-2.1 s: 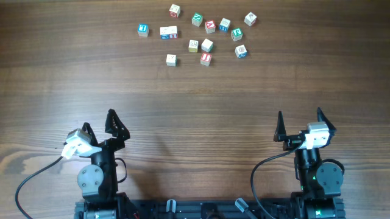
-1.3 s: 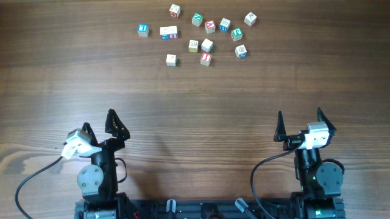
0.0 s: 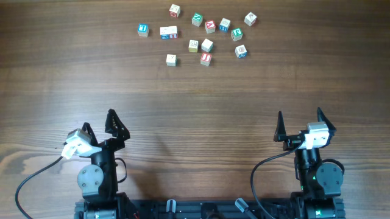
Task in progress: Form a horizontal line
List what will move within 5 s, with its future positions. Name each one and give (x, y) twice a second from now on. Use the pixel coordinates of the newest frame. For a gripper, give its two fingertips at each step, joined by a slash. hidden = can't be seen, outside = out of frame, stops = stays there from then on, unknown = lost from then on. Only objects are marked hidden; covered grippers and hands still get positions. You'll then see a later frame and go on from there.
robot's left gripper: (87, 124)/(111, 111) (87, 124)/(111, 111) (87, 124)/(111, 111) (87, 124)/(111, 111) (91, 120)/(115, 110) (87, 93)/(118, 83) (86, 47)/(117, 32) (112, 5)/(112, 5) (179, 18)/(179, 18) (190, 38)/(201, 37) (190, 42)/(198, 42)

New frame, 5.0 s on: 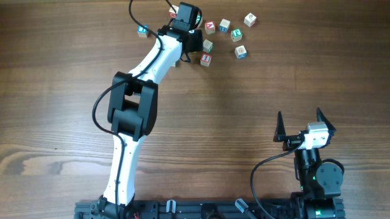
yellow-sided letter block: (193, 46) hidden hidden hidden (160, 97) (166, 98) (164, 95) (164, 94) hidden hidden hidden
robot's left gripper: (190, 42)/(198, 42) (186, 42)/(196, 42) (185, 42)/(193, 41) (157, 62)/(165, 62) (156, 93)/(164, 92) (164, 95)/(170, 94) (159, 91)/(166, 90) (157, 91)/(169, 90) (157, 94)/(168, 93) (159, 93)/(167, 93) (157, 70)/(158, 70)

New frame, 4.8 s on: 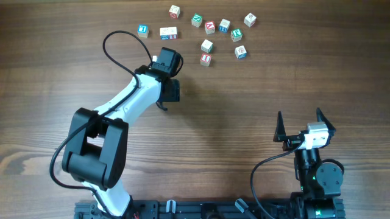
robot's left gripper: (152, 94)/(172, 94) outside (156, 28)/(163, 26) (162, 52)/(183, 49) (162, 55)/(184, 53) (165, 57)/(183, 55) (166, 59)/(181, 58) (167, 60)/(179, 59) (166, 59)/(178, 58) (168, 58)/(177, 57) (168, 60)/(175, 59)

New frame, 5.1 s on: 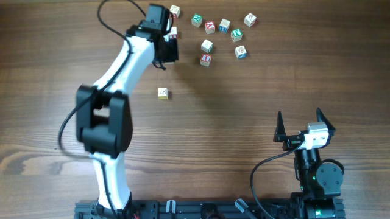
white letter block: (169, 58) (144, 80) (146, 99) hidden hidden hidden (146, 94) stops
robot's left gripper: (166, 56)/(173, 55) (138, 84)/(144, 83) (142, 98)/(148, 96) (142, 90)/(148, 89) (142, 91)/(148, 90) (142, 91)/(148, 91) (139, 92)/(152, 91) (130, 85)/(139, 82) (137, 94)/(137, 94) (140, 89)/(140, 89) (140, 92)/(140, 92)

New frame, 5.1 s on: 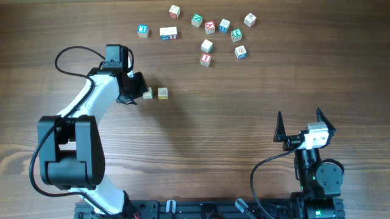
white letter block: (147, 93) (149, 93) (152, 92) (154, 92) (155, 92) (155, 92) (155, 93) (155, 94) (155, 94) (155, 94) (160, 94)
robot's left gripper: (140, 91)/(140, 91) (140, 92)/(140, 92) (144, 90)/(144, 90) (145, 82)/(145, 82) (157, 69)/(157, 69) (159, 77)/(159, 77) (158, 83)/(158, 83) (158, 81)/(158, 81) (143, 87)/(143, 87) (147, 91)/(147, 91) (152, 90)/(152, 90)

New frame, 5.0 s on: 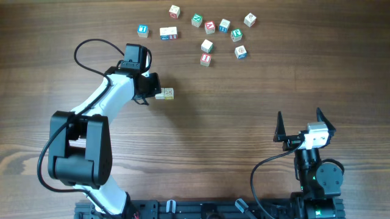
robot's left gripper: (152, 90)/(152, 90) (110, 37)/(110, 37) outside (153, 24)/(166, 21) (158, 31)/(168, 29) (157, 35)/(167, 33) stops

